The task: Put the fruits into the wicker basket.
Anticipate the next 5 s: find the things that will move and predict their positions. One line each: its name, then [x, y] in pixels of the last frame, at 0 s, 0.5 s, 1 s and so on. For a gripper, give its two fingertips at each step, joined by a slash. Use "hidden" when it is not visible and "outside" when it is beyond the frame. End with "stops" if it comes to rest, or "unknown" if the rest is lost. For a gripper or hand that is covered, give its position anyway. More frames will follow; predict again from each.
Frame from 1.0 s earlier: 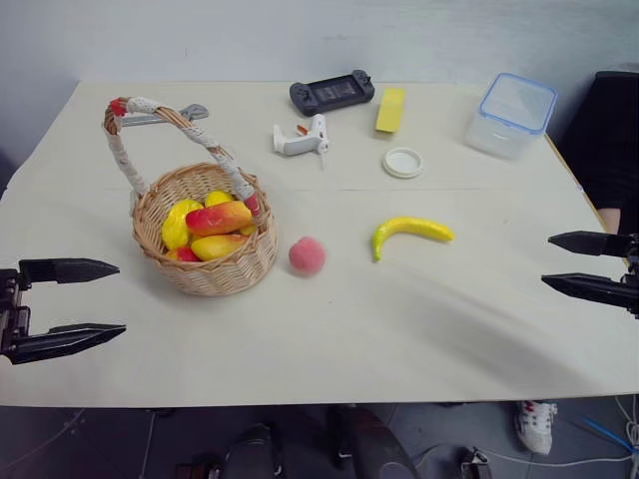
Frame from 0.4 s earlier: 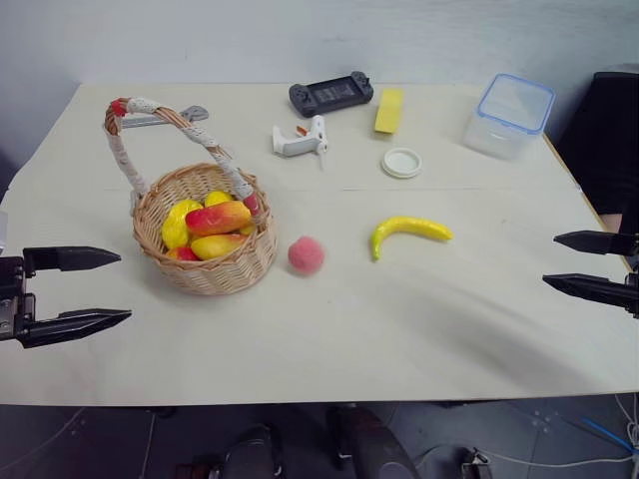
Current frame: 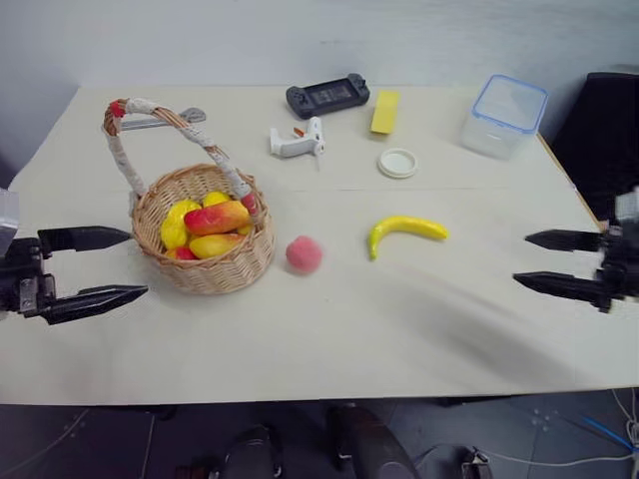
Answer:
pink peach: [304, 254] [299, 254] [296, 253] [239, 243] [172, 212] [178, 228] [184, 244] [180, 252] [183, 250] [176, 251] [176, 252]
yellow banana: [403, 229] [399, 227] [397, 225] [392, 223] [388, 223] [392, 223] [396, 223] [391, 224] [392, 223] [338, 223] [200, 205]
wicker basket: [198, 218] [192, 219] [187, 217] [182, 217] [180, 218] [183, 218] [186, 218] [182, 220] [184, 218] [178, 220] [176, 220]
left gripper: [133, 236]/[149, 288] [189, 242]/[196, 301] [180, 235]/[192, 290] [140, 231]/[161, 281] [111, 233]/[136, 280] [144, 228]/[163, 280] [177, 223]/[191, 279] [223, 225]/[225, 287] [235, 218]/[238, 281] [153, 212]/[171, 260] [105, 205]/[131, 258]
right gripper: [524, 237]/[512, 276] [324, 217]/[315, 259] [300, 242]/[290, 273] [246, 231]/[236, 267] [182, 201]/[167, 237] [255, 210]/[237, 242] [327, 219]/[307, 248] [422, 213]/[398, 246] [407, 213]/[392, 230] [359, 220]/[348, 235] [237, 205]/[224, 221]

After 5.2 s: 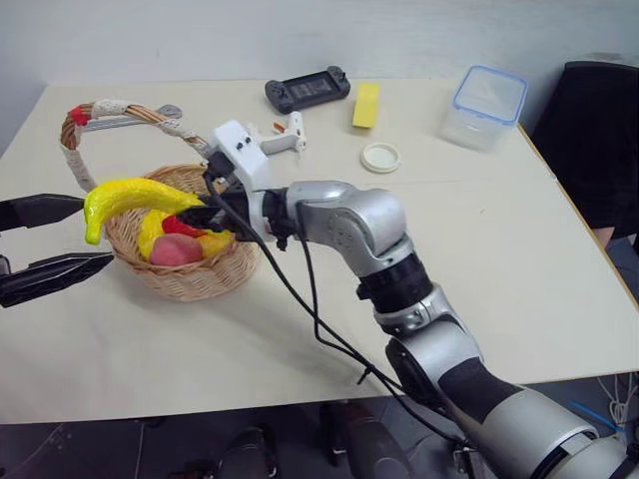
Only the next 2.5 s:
pink peach: [176, 252] [175, 254] [176, 254] [181, 243] [192, 214] [371, 208]
yellow banana: [145, 199] [152, 205] [162, 219] [181, 218] [213, 195] [389, 194]
wicker basket: [176, 220] [174, 220] [174, 220] [188, 213] [224, 195] [413, 200]
left gripper: [86, 203]/[115, 256] [102, 198]/[127, 252] [122, 193]/[143, 248] [142, 189]/[161, 245] [164, 185]/[181, 245] [252, 187]/[255, 244]
right gripper: [188, 199]/[175, 216] [195, 182]/[178, 199] [211, 169]/[192, 188] [238, 160]/[221, 177] [281, 156]/[271, 166] [473, 176]/[464, 185]

